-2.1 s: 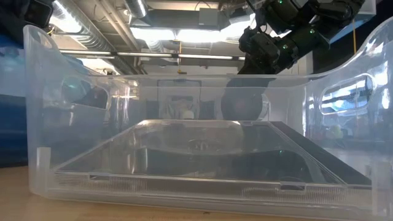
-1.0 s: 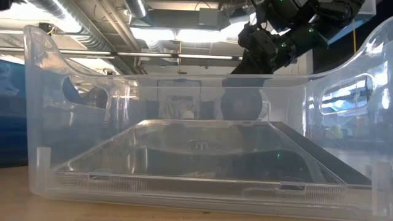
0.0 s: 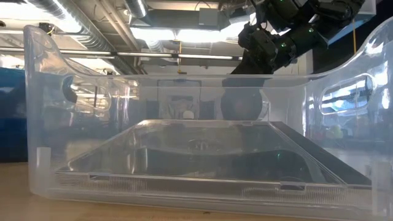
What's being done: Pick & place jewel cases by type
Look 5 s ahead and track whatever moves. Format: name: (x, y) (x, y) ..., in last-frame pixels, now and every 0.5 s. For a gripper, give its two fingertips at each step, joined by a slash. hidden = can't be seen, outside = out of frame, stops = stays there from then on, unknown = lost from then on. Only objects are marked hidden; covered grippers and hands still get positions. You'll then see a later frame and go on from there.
blue plastic bin: (26, 115) (45, 115) (57, 115) stops
robot's left gripper: outside outside outside/(2, 68) (87, 56)/(91, 52) (160, 45)/(160, 42) (170, 39)/(169, 35) (168, 44)/(168, 39) (168, 45)/(168, 41) (168, 45)/(168, 41) (166, 51)/(166, 48) (166, 52)/(166, 49)
robot's right gripper: (222, 83)/(222, 86) (222, 84)/(223, 86) (222, 84)/(223, 86) (234, 79)/(230, 81) (287, 68)/(277, 70) (379, 93)/(352, 94) outside/(384, 140) outside (374, 172)/(349, 168) (320, 158)/(308, 155) (259, 143)/(253, 139)

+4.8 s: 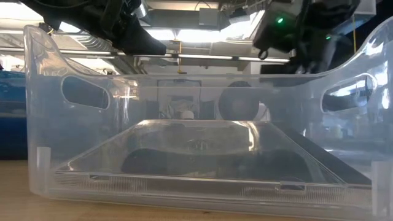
robot's left gripper: (166, 52)/(166, 49) (166, 52)/(166, 49) (197, 65)/(197, 62) (229, 96)/(229, 95) (235, 90)/(236, 89) (232, 96)/(234, 92) (234, 119)/(236, 115) (229, 137)/(230, 135) (224, 147)/(227, 147) (215, 156)/(216, 155) (219, 155)/(221, 156)
robot's right gripper: (282, 150)/(274, 146) (240, 133)/(237, 129) (263, 98)/(258, 98) (306, 109)/(302, 110) (311, 122)/(308, 121) (315, 124)/(309, 124) (334, 134)/(321, 132) (337, 145)/(325, 141) (329, 154)/(317, 150) (323, 155)/(313, 152) (318, 153)/(308, 150)

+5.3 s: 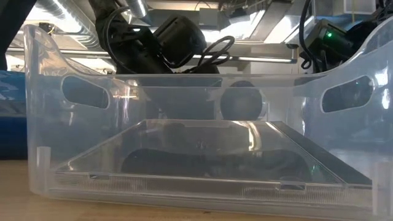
jewel case with black tray: (270, 140) (270, 139) (270, 137) (270, 132) (272, 125) (272, 119) (269, 114) stops
robot's left gripper: (216, 154)/(220, 157) (225, 147)/(225, 151) (228, 139)/(228, 143) (234, 117)/(233, 119) (238, 111)/(233, 120) (243, 96)/(239, 111) (249, 85)/(244, 102) (249, 88)/(245, 100) (248, 91)/(244, 100) (245, 97)/(241, 105) (244, 98)/(241, 104)
robot's right gripper: (318, 152)/(306, 150) (323, 151)/(308, 153) (325, 157)/(310, 157) (326, 158)/(310, 157) (324, 156)/(306, 155) (322, 156)/(305, 155) (322, 156)/(305, 155) (321, 155)/(304, 154) (326, 156)/(308, 156) (332, 154)/(317, 159) (327, 150)/(311, 156)

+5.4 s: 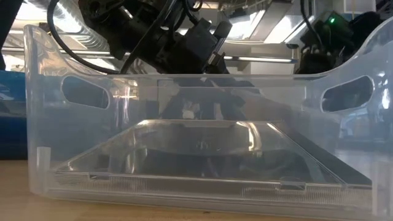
jewel case with black tray: (266, 114) (266, 114) (279, 79) (257, 58) (236, 31) (227, 9) (217, 43) (219, 75) (227, 110) (212, 133) (212, 133)
robot's left gripper: (244, 97)/(241, 102) (243, 97)/(241, 102) (239, 82)/(238, 85) (217, 47)/(216, 45) (195, 25)/(193, 20) (181, 6)/outside (167, 15)/(166, 7) (161, 40)/(161, 30) (163, 42)/(161, 30) (171, 67)/(172, 54) (168, 109)/(172, 107)
robot's right gripper: (324, 126)/(307, 137) (314, 84)/(299, 102) (313, 53)/(298, 76) (314, 57)/(299, 79) (314, 57)/(299, 79) (310, 59)/(297, 81) (308, 61)/(295, 81) (308, 61)/(296, 81) (308, 60)/(296, 81) (307, 63)/(293, 81) (298, 78)/(288, 90)

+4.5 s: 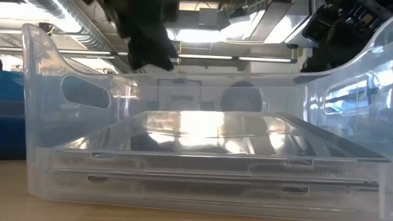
robot's left gripper: (171, 67)/(172, 54) (168, 109)/(172, 107) (164, 133)/(169, 132) (157, 138)/(162, 138) (169, 140)/(175, 140) (189, 134)/(194, 134) (163, 123)/(167, 121) (166, 131)/(169, 127) (159, 142)/(165, 137) (167, 146)/(173, 140) (169, 144)/(175, 137)
robot's right gripper: (307, 63)/(293, 81) (298, 78)/(288, 90) (292, 98)/(286, 106) (292, 100)/(286, 107) (292, 100)/(286, 106) (292, 100)/(286, 106) (273, 102)/(266, 106) (256, 121)/(248, 120) (255, 137)/(245, 134) (242, 155)/(233, 150) (242, 157)/(234, 151)

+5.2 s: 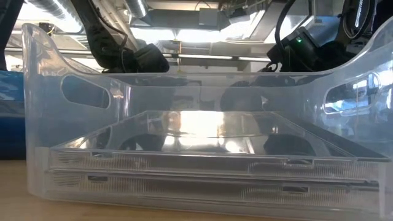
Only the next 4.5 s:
clear jewel case: hidden hidden hidden hidden (212, 104) (221, 97) (221, 95) (210, 95) stops
robot's left gripper: (169, 142)/(174, 135) (161, 137)/(166, 128) (161, 122)/(165, 110) (166, 112)/(168, 98) (180, 93)/(180, 80) (194, 85)/(189, 77) (200, 91)/(192, 96) (207, 86)/(201, 93) (209, 85)/(204, 94) (211, 78)/(206, 89)

